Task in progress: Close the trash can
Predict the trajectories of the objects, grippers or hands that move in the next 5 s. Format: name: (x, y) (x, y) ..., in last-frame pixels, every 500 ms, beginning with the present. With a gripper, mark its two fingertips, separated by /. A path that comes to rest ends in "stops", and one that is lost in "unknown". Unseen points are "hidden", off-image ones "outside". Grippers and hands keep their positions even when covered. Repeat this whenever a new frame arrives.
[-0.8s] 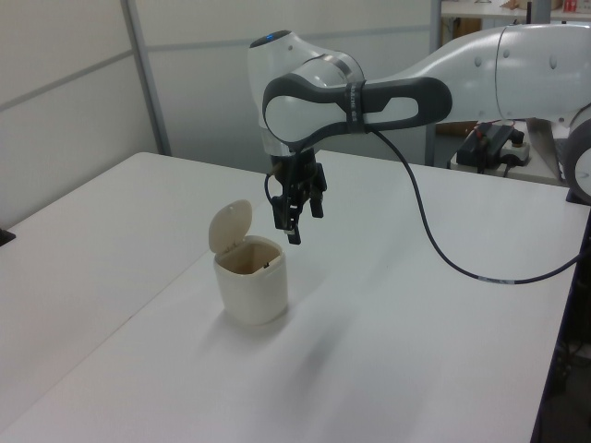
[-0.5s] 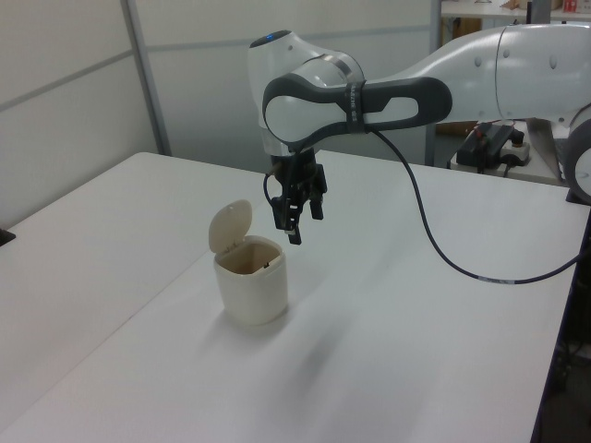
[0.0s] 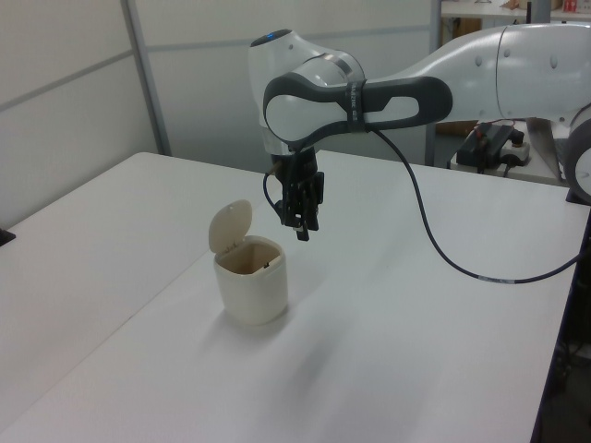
cream trash can lid: (230, 226) (230, 226) (230, 226) (230, 226) (230, 226) (237, 236) (247, 251) stops
gripper: (314, 229)/(303, 240) (309, 233)/(309, 233) (291, 217)/(291, 217) (234, 191)/(234, 192) (220, 197)/(220, 198) (237, 225)/(236, 225) (259, 251)/(258, 251) (263, 259)/(262, 259) (262, 247)/(260, 247) (297, 231)/(285, 243) (305, 219)/(282, 244)

